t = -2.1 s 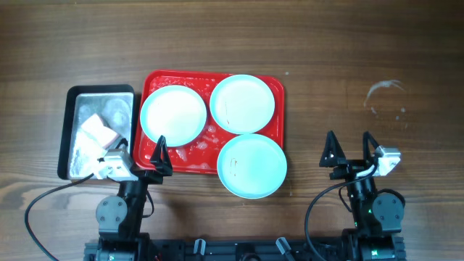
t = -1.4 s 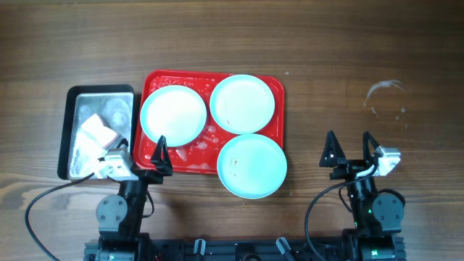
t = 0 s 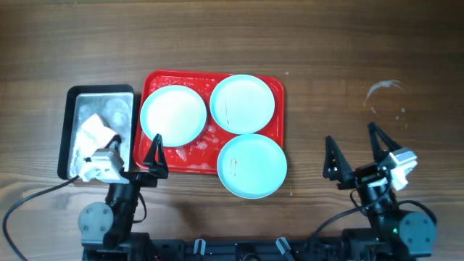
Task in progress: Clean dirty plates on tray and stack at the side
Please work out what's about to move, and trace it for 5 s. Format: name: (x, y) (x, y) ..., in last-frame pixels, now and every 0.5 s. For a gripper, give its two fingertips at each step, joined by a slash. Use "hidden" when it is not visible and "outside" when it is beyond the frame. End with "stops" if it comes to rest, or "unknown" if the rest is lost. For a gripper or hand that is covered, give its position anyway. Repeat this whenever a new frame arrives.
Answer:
pink sponge: (100, 131) (100, 131) (100, 132) (102, 133) (102, 134) (105, 135) (107, 133) (102, 125) (102, 128) (105, 127) (123, 126)
robot's left gripper: (119, 136)/(157, 136) (106, 125)/(148, 119) (119, 96)/(160, 87) (83, 124)/(113, 98) (86, 139)/(110, 114) (96, 135)/(110, 121) (104, 129)/(104, 129) (89, 114)/(89, 114) (92, 119)/(92, 118) (97, 117)/(97, 117) (104, 117)/(104, 117)
robot's right gripper: (329, 136)/(369, 123) (313, 118)/(349, 103) (311, 73)/(345, 69) (308, 73)/(341, 74) (305, 75)/(337, 78) (304, 75)/(337, 80) (300, 77)/(333, 82) (219, 93)/(242, 95) (200, 119)/(212, 121) (199, 128)/(207, 129) (205, 130)/(205, 130)

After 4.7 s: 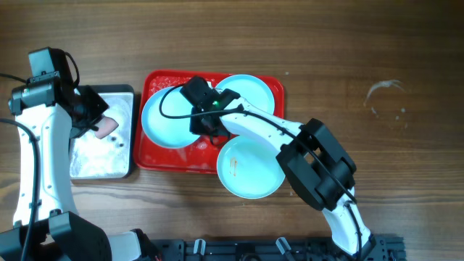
pink sponge: (105, 127) (136, 125) (152, 135) (162, 150) (161, 145) (161, 137) (169, 138) (165, 131) (164, 122) (175, 122) (177, 130)
light blue plate: (175, 117) (173, 125) (171, 130) (171, 133) (170, 133) (171, 134) (171, 133) (173, 124) (174, 117) (174, 121) (172, 129)
robot's left gripper: (97, 117)/(97, 117) (126, 113)/(126, 113) (162, 120)/(162, 120) (161, 143)/(161, 143) (150, 118)/(150, 118) (161, 136)/(161, 136) (161, 129)/(161, 129) (154, 153)/(154, 153) (164, 109)/(164, 109) (176, 128)/(176, 128) (178, 111)/(178, 111)

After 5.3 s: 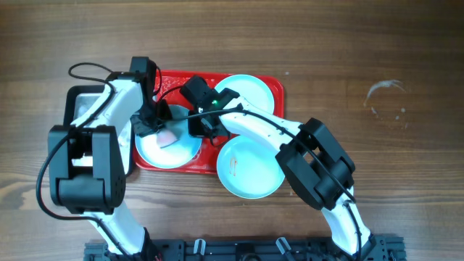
pink sponge: (166, 138) (153, 134) (184, 125) (173, 151) (154, 142) (135, 132) (131, 130) (137, 128) (153, 123) (169, 117) (169, 117)
light blue plate: (168, 136) (170, 123) (173, 129) (169, 136) (169, 135) (168, 135) (174, 131) (188, 120) (214, 101) (241, 83) (234, 85)
robot's left gripper: (162, 132)/(162, 132) (153, 128)/(153, 128) (187, 117)/(187, 117) (172, 144)/(172, 144) (151, 131)/(151, 131) (135, 123)/(135, 123) (125, 123)/(125, 123) (129, 120)/(129, 120) (168, 110)/(168, 110) stops
robot's right gripper: (200, 132)/(200, 132) (202, 130)/(202, 130) (204, 130)/(205, 130) (200, 133)/(201, 133) (200, 133)/(200, 133) (198, 133)/(201, 133) (197, 135)/(197, 135) (246, 88)/(246, 88) (286, 62)/(287, 62) (260, 73)/(260, 73) (252, 74)/(252, 74)

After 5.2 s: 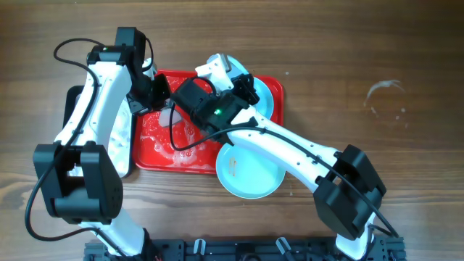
light blue plate: (231, 86) (241, 90) (257, 80) (285, 80) (312, 79) (341, 87) (371, 96) (383, 100) stops
light blue plate: (242, 104) (242, 104) (242, 104) (242, 104) (242, 104) (242, 104) (242, 104) (242, 104) (242, 104) (240, 104) (211, 115)
robot's right gripper: (250, 77)/(250, 76) (268, 78)/(268, 77) (293, 80)/(293, 80) (297, 95)/(297, 95) (330, 91)/(330, 91) (406, 119)/(406, 120) (402, 114)/(411, 125) (271, 79)/(284, 81) (269, 95)/(278, 96) (269, 99)/(272, 99) (244, 110)/(245, 110)

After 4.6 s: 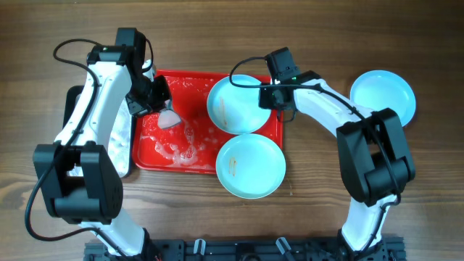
pink sponge: (168, 120) (169, 117) (177, 122) (189, 126) (191, 127) (184, 123) (193, 126) (193, 121) (193, 118) (186, 123) (180, 126)
light blue plate: (239, 104) (204, 118) (201, 118) (199, 118) (198, 116) (195, 115) (195, 118) stops
robot's left gripper: (166, 109)/(166, 109) (166, 108)/(166, 108) (177, 106)/(177, 106) (193, 117)/(193, 117) (190, 123)/(190, 123) (177, 118)/(177, 118) (194, 103)/(194, 103) (192, 122)/(192, 122) (181, 118)/(181, 118) (196, 110)/(196, 110) (180, 122)/(180, 122)
robot's right gripper: (268, 101)/(269, 101) (236, 113)/(236, 113) (229, 113)/(229, 113) (228, 113)/(229, 113) (228, 113)/(228, 113) stops

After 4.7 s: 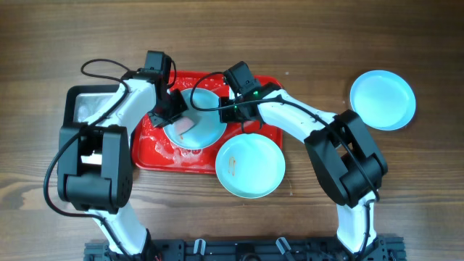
pink sponge: (183, 125) (178, 127) (174, 130) (178, 109) (210, 115) (186, 130) (193, 124) (201, 118) (209, 112) (200, 122) (179, 130)
light blue plate: (195, 119) (194, 120) (192, 120) (194, 105) (197, 113) (188, 124) (191, 118) (195, 112) (198, 106) (192, 118) (188, 120)
robot's left gripper: (179, 119)/(179, 119) (201, 117)/(201, 117) (179, 126)/(179, 126) (178, 100)/(178, 100) (211, 109)/(211, 109) (181, 126)/(181, 126) (170, 136)/(170, 136) (179, 111)/(179, 111) (211, 106)/(211, 106) (199, 116)/(199, 116) (171, 129)/(171, 129)

